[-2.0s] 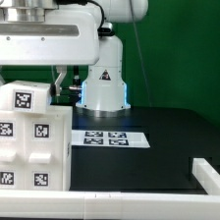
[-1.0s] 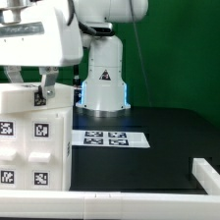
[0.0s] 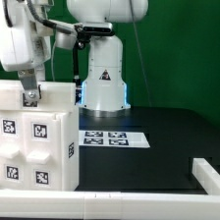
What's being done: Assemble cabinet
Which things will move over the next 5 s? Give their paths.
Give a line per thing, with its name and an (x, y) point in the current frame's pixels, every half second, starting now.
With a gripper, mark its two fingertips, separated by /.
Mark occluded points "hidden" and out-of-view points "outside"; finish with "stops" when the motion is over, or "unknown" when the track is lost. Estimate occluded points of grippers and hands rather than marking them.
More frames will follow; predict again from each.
white cabinet top: (32, 96) (34, 97) (38, 97) (43, 97) stops
white cabinet body: (33, 148) (35, 148) (39, 148) (42, 147) stops
gripper: (39, 94)/(34, 100) (45, 94)/(29, 101) (53, 80)/(36, 87) (51, 76)/(44, 79) (38, 79)/(60, 78) (31, 81)/(67, 77) (18, 80)/(65, 77) (20, 81)/(65, 78) (23, 83)/(65, 80) (25, 86)/(68, 83) (23, 90)/(65, 87)

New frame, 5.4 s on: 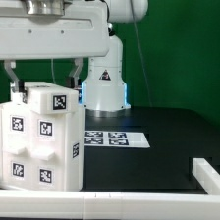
white cabinet top: (44, 97) (44, 97) (44, 97) (45, 97) (42, 98) (43, 98) (47, 99) (53, 99) (60, 98) (67, 98) (76, 98)
white cabinet body: (42, 147) (42, 147) (42, 147) (43, 146) (45, 146) (49, 147) (54, 149) (57, 150) (60, 152) (64, 153) (70, 155)
white cabinet door with handle: (46, 152) (46, 152) (47, 152) (48, 152) (48, 152) (48, 152) (48, 153) (46, 154) (44, 156) (40, 160) (40, 162)
gripper: (23, 92)/(65, 89) (22, 96)/(64, 92) (25, 96)/(61, 93) (25, 95)/(62, 94) (23, 94)/(60, 94) (26, 94)/(56, 95) (31, 93)/(55, 96) (39, 93)/(54, 96) (48, 93)/(52, 97) (62, 92)/(52, 97) (78, 90)/(56, 97)

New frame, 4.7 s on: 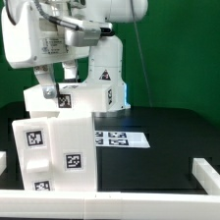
white cabinet top: (69, 98) (80, 98) (85, 98) (89, 99) (91, 99) (92, 100) stops
white cabinet body: (66, 154) (73, 155) (80, 156) (85, 155) (87, 154) (88, 153) stops
white cabinet door with handle: (37, 162) (41, 163) (44, 163) (47, 162) (48, 161) (53, 158) (56, 157) stops
gripper: (69, 91)/(54, 97) (85, 89)/(59, 96) (91, 88)/(62, 95) (100, 88)/(69, 95) (103, 85)/(70, 92) (108, 71)/(75, 77) (104, 72)/(92, 78) (97, 75)/(111, 78) (87, 76)/(120, 76) (84, 77)/(126, 74) (70, 81)/(115, 76)

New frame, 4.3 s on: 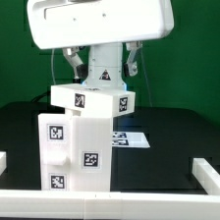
white cabinet top: (93, 100) (93, 100) (93, 100) (93, 100) (93, 100) (93, 100) (93, 100) (93, 100) (91, 100) (89, 101) (87, 101)
white cabinet body: (89, 153) (89, 153) (89, 153) (89, 153) (89, 153) (89, 153) (89, 153) (89, 153) (85, 153) (84, 153) (83, 153)
white cabinet door with handle: (56, 157) (56, 157) (56, 157) (56, 157) (56, 157) (56, 157) (56, 157) (55, 157) (51, 157) (49, 157) (48, 157)
gripper: (86, 77)/(126, 75) (76, 80)/(122, 75) (68, 81)/(110, 75) (70, 81)/(109, 75) (73, 85)/(109, 79) (76, 87)/(108, 82) (81, 93)/(114, 87) (77, 98)/(109, 91) (76, 97)/(105, 92) (74, 96)/(107, 92) (69, 95)/(105, 93)

